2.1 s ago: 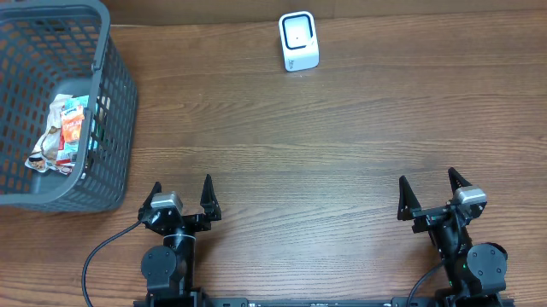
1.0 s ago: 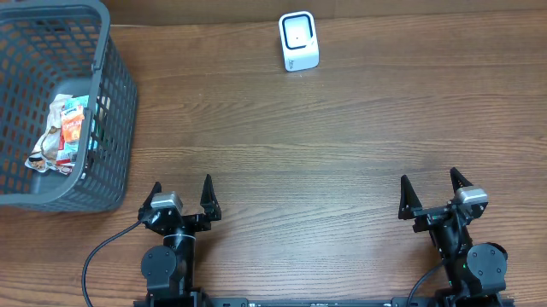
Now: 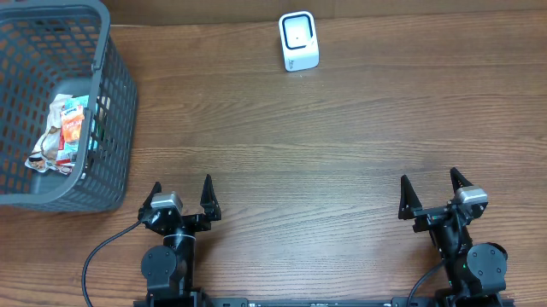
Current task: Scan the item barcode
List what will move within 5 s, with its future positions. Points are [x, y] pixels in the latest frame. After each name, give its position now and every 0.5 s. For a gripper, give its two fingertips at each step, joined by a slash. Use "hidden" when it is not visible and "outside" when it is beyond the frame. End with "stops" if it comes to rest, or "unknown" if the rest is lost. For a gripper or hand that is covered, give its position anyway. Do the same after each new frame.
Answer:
robot's left gripper: [163, 183]/[206, 178] [163, 183]/[206, 178] [163, 183]/[206, 178] [169, 185]/[211, 182] [162, 197]/[209, 194] [139, 162]/[192, 153] [118, 87]/[171, 82] outside/[46, 87] [27, 128]/[69, 108] [56, 135]/[93, 122] [79, 139]/[113, 129]

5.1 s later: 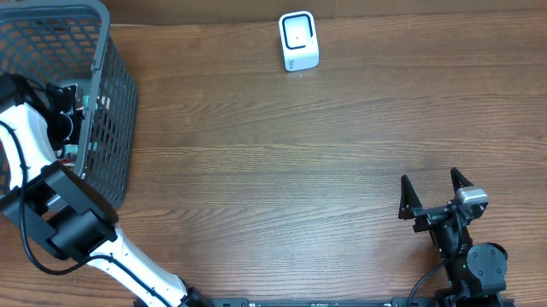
small orange tissue pack: hidden hidden hidden [56, 97] [66, 75] [105, 59] hidden hidden hidden [327, 153] [327, 153]
teal wipes packet: [80, 125] [80, 124] [80, 124] [70, 107] [75, 74] [113, 56] [246, 108] [309, 138] [327, 150] stops
jar with green lid: hidden hidden hidden hidden hidden [132, 76] hidden hidden [323, 164] stops
robot's left gripper: [79, 137]/[114, 128] [82, 137]/[113, 130] [87, 136]/[106, 132] [72, 123]/[91, 117] outside/[14, 53] [113, 76]/[142, 68] [246, 116]/[271, 115] [310, 158]/[331, 159] [316, 161]/[337, 162] [311, 157]/[353, 158] [306, 137]/[352, 141]

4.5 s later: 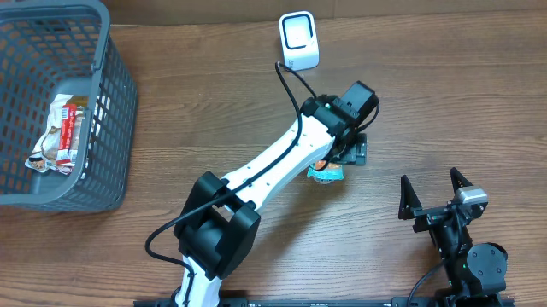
robot's left gripper: [311, 157]/[353, 158] [306, 137]/[352, 141] [255, 127]/[302, 128] [265, 129]/[311, 131] [281, 141]/[322, 141] [308, 152]/[324, 153] [313, 155]/[321, 155] [315, 155]/[322, 155] [321, 156]/[321, 156] [293, 144]/[293, 144] [298, 152]/[318, 152]

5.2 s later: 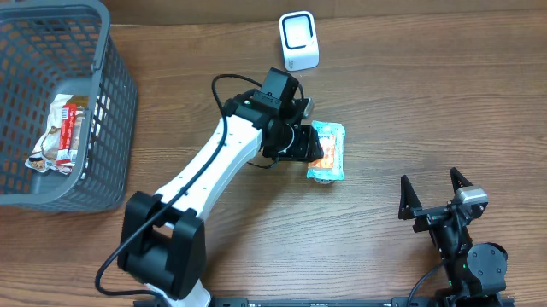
small orange tissue pack: [321, 151] [321, 151] [324, 153] [307, 144] [258, 153] hidden hidden hidden [256, 171] stops
robot's left gripper: [303, 156]/[321, 156] [310, 155]/[320, 156] [319, 157]/[319, 157] [300, 148]/[300, 148] [252, 156]/[252, 156] [253, 166]/[253, 166] [249, 172]/[255, 174] [245, 165]/[264, 170] [255, 145]/[277, 144] [303, 142]/[325, 143] [306, 151]/[327, 152]

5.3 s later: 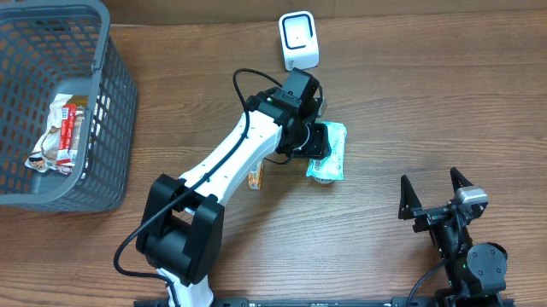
teal wipes packet: [327, 151] [321, 147] [299, 142] [292, 151] [302, 163] [308, 169] [294, 175] stops
jar with green lid: [323, 164] [323, 164] [323, 164] [323, 164] [330, 165] [339, 167] stops
robot's left gripper: [315, 154]/[327, 154] [317, 152]/[317, 152] [294, 134]/[294, 134] [277, 149]/[277, 149] [301, 166]/[301, 166] [298, 167]/[298, 167] [281, 176]/[296, 176] [278, 154]/[300, 153] [236, 156]/[273, 157] [249, 179]/[264, 180] [264, 179]/[269, 178]

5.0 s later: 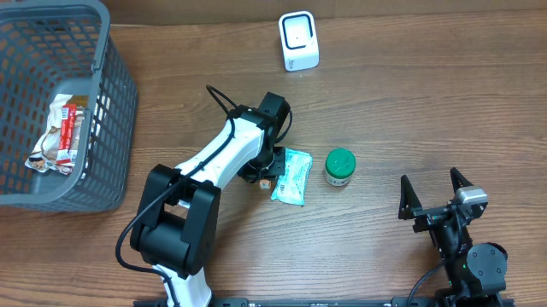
small orange tissue pack: [266, 171] [281, 175] stops
teal wipes packet: [292, 177] [303, 177] stops
robot's left gripper: [264, 179]/[269, 178] [281, 184]/[285, 184] [278, 179]/[283, 179] [270, 179]/[289, 180] [247, 115]/[272, 115] [107, 30]/[160, 23] outside/[39, 51] outside/[36, 94] [45, 137]/[80, 121] [58, 141]/[95, 132] [65, 140]/[101, 135]

